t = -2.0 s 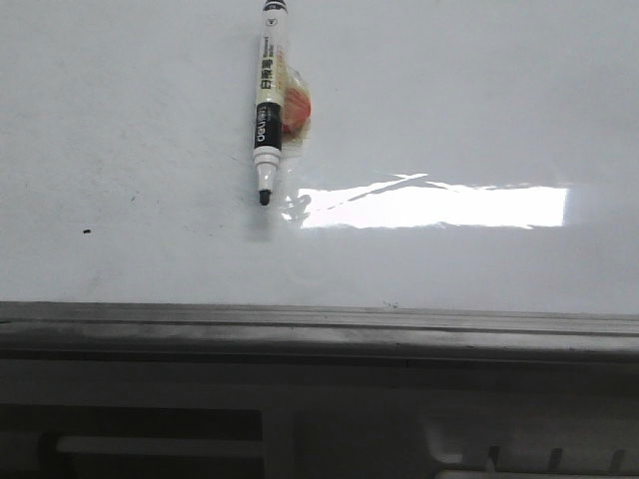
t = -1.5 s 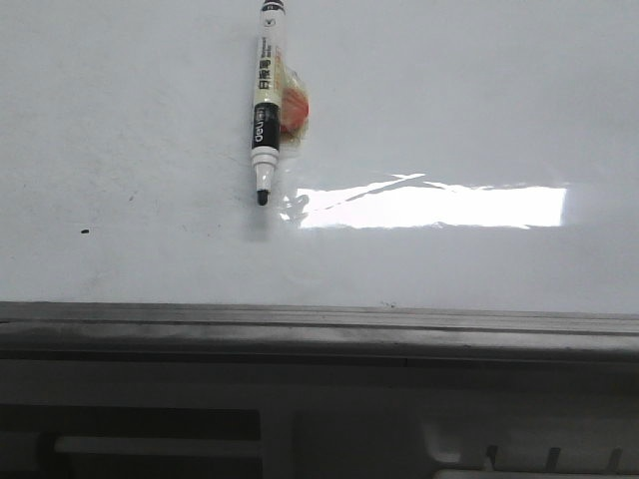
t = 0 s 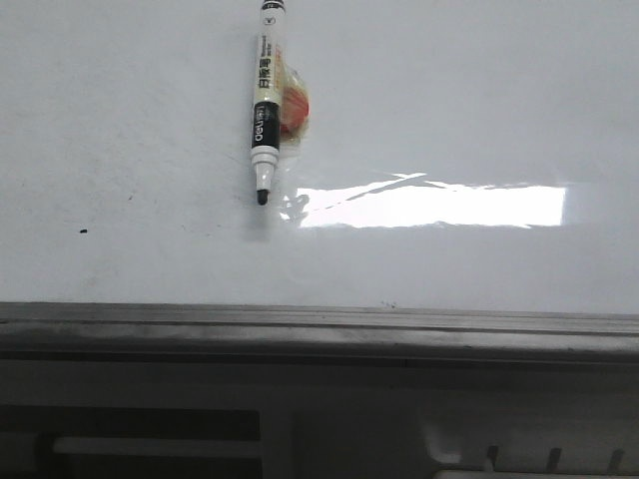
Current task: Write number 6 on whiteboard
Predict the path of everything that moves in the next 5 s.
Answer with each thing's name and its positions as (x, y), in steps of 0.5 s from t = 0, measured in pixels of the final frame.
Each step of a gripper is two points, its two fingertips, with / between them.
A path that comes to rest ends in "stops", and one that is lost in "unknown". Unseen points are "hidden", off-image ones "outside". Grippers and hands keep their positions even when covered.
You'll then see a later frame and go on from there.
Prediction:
whiteboard marker with taped red magnet: (272, 101) (272, 101) (272, 101) (285, 103) (317, 110) (331, 56) (319, 34) (320, 32) (341, 19) (415, 31) (464, 34)
left gripper: outside outside outside (270, 152)/(200, 163) (268, 202)/(235, 193) (219, 199)/(213, 168) (207, 181)/(206, 140) (208, 180)/(208, 134) (216, 155)/(213, 112) outside outside
right gripper: outside outside outside outside outside outside (389, 69)/(399, 35) (300, 54)/(321, 31) (328, 40)/(343, 17) (403, 48)/(414, 26) (452, 46)/(463, 29)

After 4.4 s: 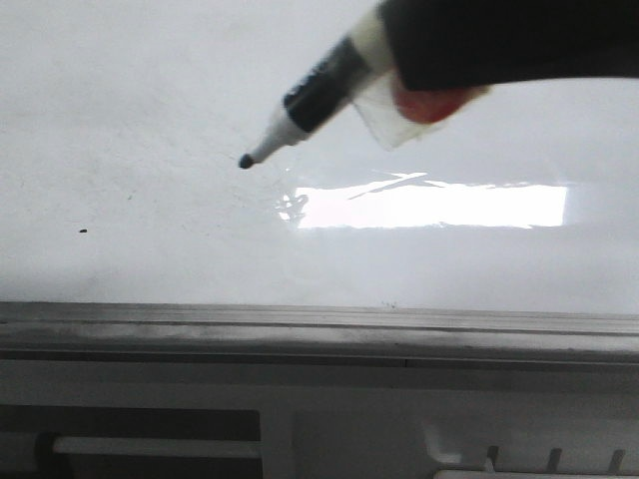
whiteboard marker with taped red magnet: (405, 30) (454, 33) (503, 36) (539, 64) (529, 149) (544, 84) (516, 82) hidden hidden (312, 10) (291, 8)
left gripper: outside outside outside outside outside outside outside outside (297, 95)/(270, 45) (324, 168)/(265, 95) (319, 131)/(255, 82)
right gripper: (393, 48)/(404, 25) (442, 46)/(453, 28) (490, 45)/(502, 31) (524, 73)/(537, 61) (512, 174)/(527, 155) (532, 100)/(544, 86) (504, 92)/(517, 80) outside outside (339, 8)/(354, 0) outside

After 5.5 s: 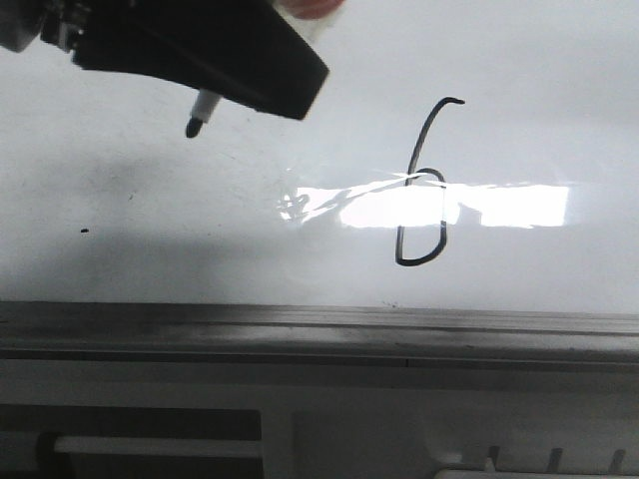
whiteboard marker with taped red magnet: (270, 6) (241, 59) (227, 91) (234, 93) (258, 101) (272, 128) (276, 141) stops
left gripper: (315, 94)/(245, 70) (284, 136)/(237, 132) (268, 163)/(235, 171) (273, 166)/(242, 174) (282, 165)/(245, 177) (309, 156)/(236, 174) (317, 134)/(213, 158) (251, 80)/(141, 112) outside outside outside

